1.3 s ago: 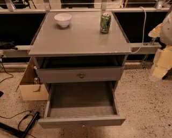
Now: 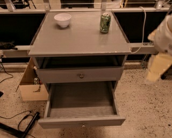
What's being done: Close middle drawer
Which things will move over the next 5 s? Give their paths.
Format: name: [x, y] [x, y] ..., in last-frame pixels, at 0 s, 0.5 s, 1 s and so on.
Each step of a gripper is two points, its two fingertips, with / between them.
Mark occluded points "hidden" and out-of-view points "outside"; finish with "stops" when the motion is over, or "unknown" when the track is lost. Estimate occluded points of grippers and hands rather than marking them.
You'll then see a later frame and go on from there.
robot gripper: [149, 37]/[149, 82] [150, 72]/[148, 112] [150, 92]/[148, 130] [148, 99]/[143, 134] [147, 101]/[139, 133] [145, 105]/[137, 132] [137, 117]/[134, 135] [130, 130]/[132, 137] [122, 137]/[124, 137] [115, 136]/[117, 137] [112, 136]/[114, 137]

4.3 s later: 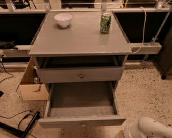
gray wooden drawer with metal knob: [82, 104] [82, 104] [82, 104] [82, 103] [83, 101] [82, 98] [81, 95] [82, 90] [82, 86] [82, 82] [82, 81]
robot gripper: [116, 136]/[118, 137] [113, 136]/[115, 137] [108, 132]/[109, 135] [104, 127]/[104, 130] [103, 125]/[103, 128] [103, 121]/[103, 124] [103, 115]/[103, 118] [104, 111]/[104, 113] [105, 106]/[105, 108] [108, 97]/[108, 99] [110, 92]/[110, 94]

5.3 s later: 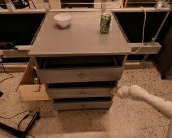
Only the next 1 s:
robot gripper: [111, 91]/[111, 92] [117, 89]/[117, 92] [124, 88]/[123, 92]

